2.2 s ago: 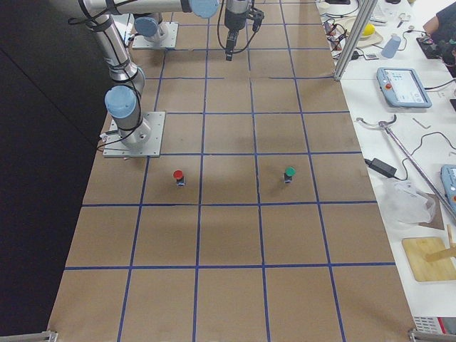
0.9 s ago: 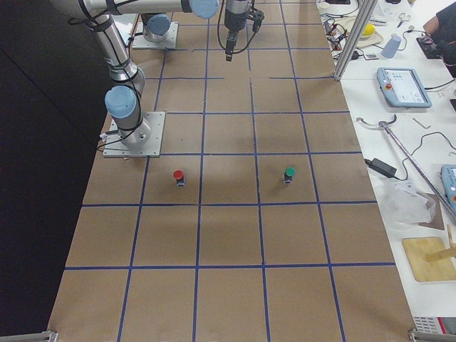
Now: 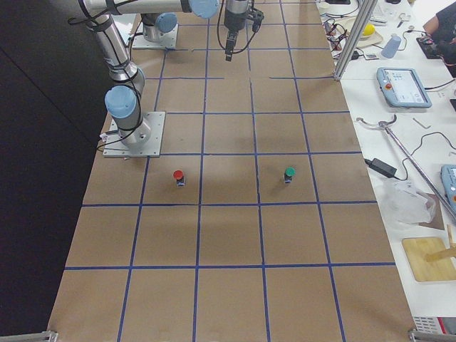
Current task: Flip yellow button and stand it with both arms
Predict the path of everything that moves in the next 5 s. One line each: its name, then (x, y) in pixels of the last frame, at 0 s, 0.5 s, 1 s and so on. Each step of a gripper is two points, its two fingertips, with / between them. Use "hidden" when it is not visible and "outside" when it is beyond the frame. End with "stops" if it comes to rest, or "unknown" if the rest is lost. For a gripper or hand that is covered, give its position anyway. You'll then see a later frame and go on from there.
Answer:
robot's left gripper: (236, 0)/(228, 5) (235, 6)/(227, 10) (233, 9)/(229, 11) (236, 7)/(233, 9) (234, 17)/(231, 17) (231, 21)/(230, 19) (233, 7)/(233, 0) (233, 2)/outside stops
robot's right gripper: (232, 48)/(228, 61) (232, 47)/(228, 60) (232, 47)/(228, 60) (232, 47)/(228, 60) (231, 47)/(227, 60) (231, 47)/(227, 60) (231, 47)/(227, 60) (231, 48)/(227, 61) (231, 47)/(227, 60) (233, 35)/(228, 51) (245, 23)/(234, 40)

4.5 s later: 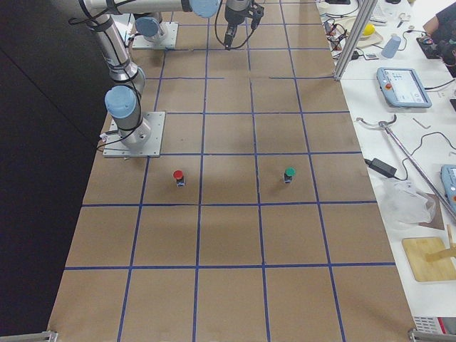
yellow push button: hidden hidden hidden hidden hidden hidden hidden (235, 19) (239, 49) (240, 93) (237, 137)
robot's left gripper: (233, 1)/outside (233, 1)/outside (233, 1)/outside (233, 0)/outside (233, 1)/outside (233, 1)/outside (233, 2)/outside (232, 5)/outside (230, 18)/(231, 6) (235, 14)/(236, 12) outside/(239, 2)
robot's right gripper: (234, 34)/(228, 50) (246, 23)/(235, 40) (255, 5)/(237, 18) (248, 0)/(230, 12) outside/(229, 8) outside/(231, 7) (242, 1)/(233, 6) (251, 10)/(242, 16) (249, 51)/(243, 58) (242, 93)/(240, 100) (241, 130)/(242, 137)

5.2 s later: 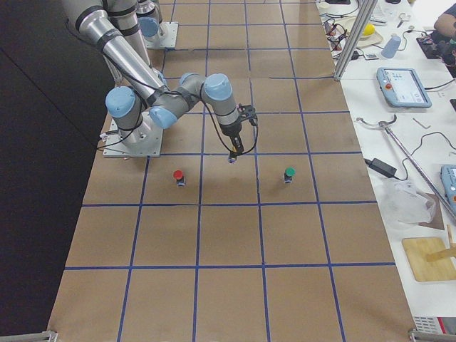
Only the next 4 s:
yellow push button: (233, 157) (234, 163) (235, 169) (236, 175) stops
robot's right gripper: (237, 144)/(240, 151) (237, 161)/(241, 167) (239, 164)/(243, 171) (236, 162)/(243, 174) (237, 155)/(243, 171) (244, 126)/(249, 145) (237, 75)/(239, 92) (227, 52)/(228, 67) (222, 47)/(221, 61)

